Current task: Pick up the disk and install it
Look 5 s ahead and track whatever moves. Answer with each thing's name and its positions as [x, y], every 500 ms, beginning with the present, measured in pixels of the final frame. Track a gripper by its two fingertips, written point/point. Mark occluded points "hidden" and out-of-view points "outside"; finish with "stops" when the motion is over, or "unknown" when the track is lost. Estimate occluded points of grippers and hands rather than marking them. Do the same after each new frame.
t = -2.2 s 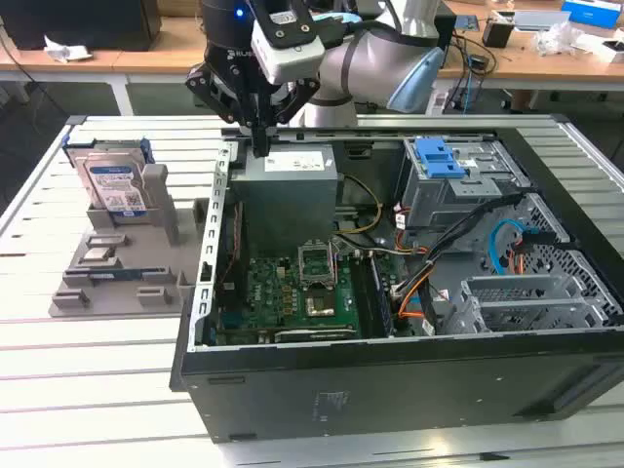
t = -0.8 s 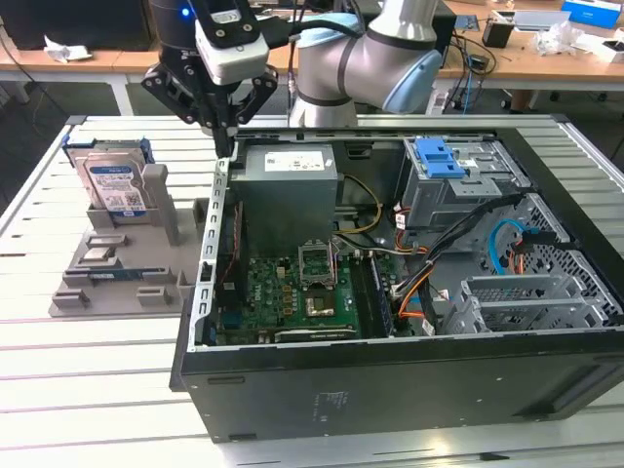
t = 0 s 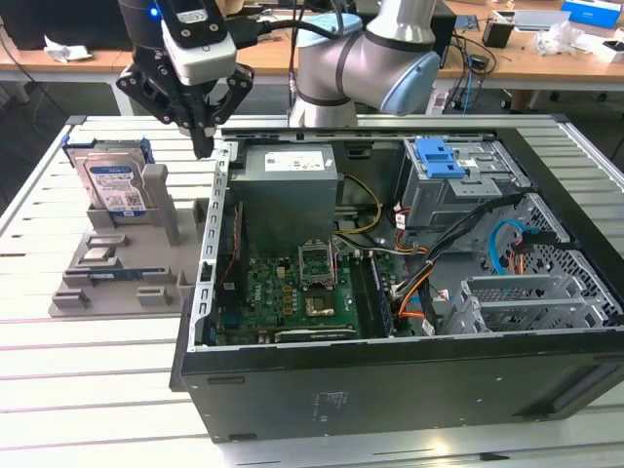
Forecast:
black two-finger robot gripper: [200, 158]/[208, 156] [184, 158]/[192, 156] [168, 158]/[176, 156] [155, 158]/[163, 156] [143, 159]/[151, 157] [131, 159]/[139, 157] [118, 159]/[126, 157] [111, 159]/[119, 157] [104, 159]/[112, 157] [97, 160]/[105, 157] [90, 160]/[98, 157]

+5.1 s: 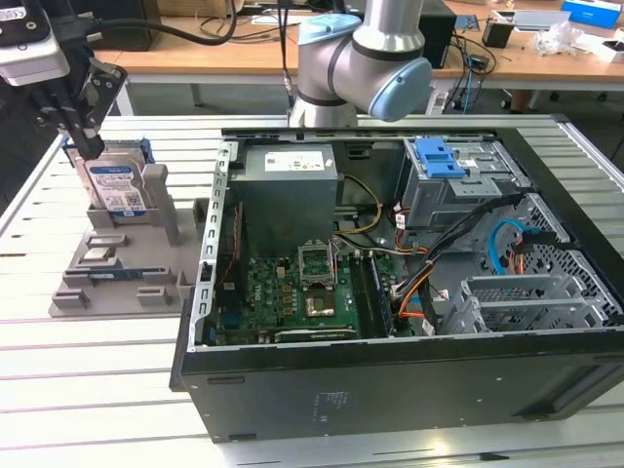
black two-finger robot gripper: [89, 160]/[97, 157] [83, 159]/[91, 157] [80, 157]/[88, 154] [81, 151]/[89, 148] [69, 147]/[77, 144] [58, 144]/[66, 141] [49, 140]/[56, 137] [48, 139]/[55, 136] [47, 137]/[54, 134] stops

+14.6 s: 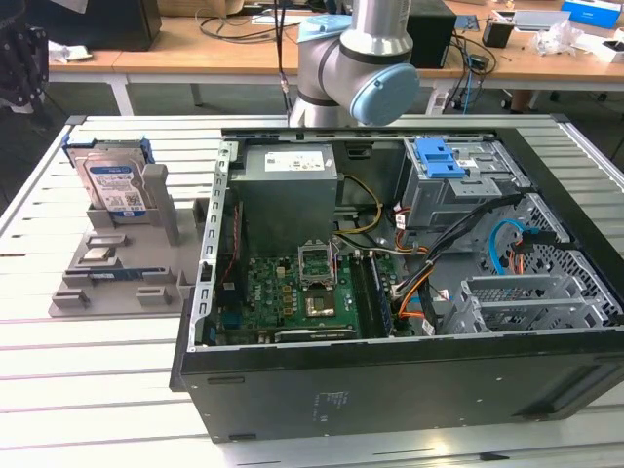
black two-finger robot gripper: [46, 135]/[50, 129] [48, 135]/[52, 129] [49, 134]/[53, 129] [50, 134]/[54, 128] [51, 134]/[55, 128] [50, 134]/[57, 125] [50, 134]/[59, 122] [50, 134]/[62, 119] [51, 132]/[64, 117] [53, 130]/[66, 114] [54, 128]/[69, 112]

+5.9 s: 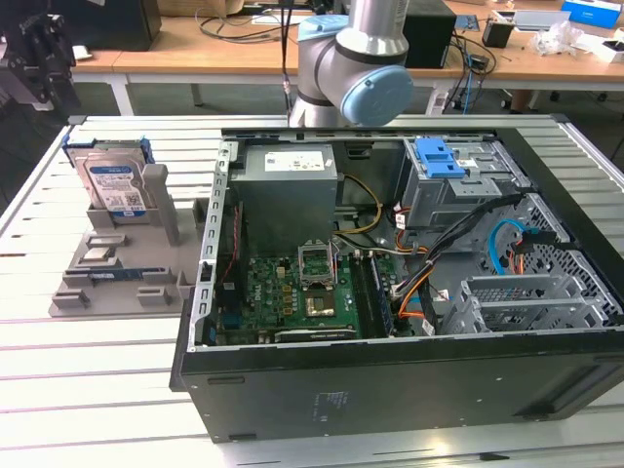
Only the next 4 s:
black two-finger robot gripper: [58, 125]/[73, 107] [62, 131]/[77, 113] [69, 136]/[82, 119] [74, 142]/[86, 124] [78, 148]/[90, 130] [83, 155]/[94, 137] [87, 161]/[98, 143] [91, 169]/[100, 154] [93, 174]/[101, 162]

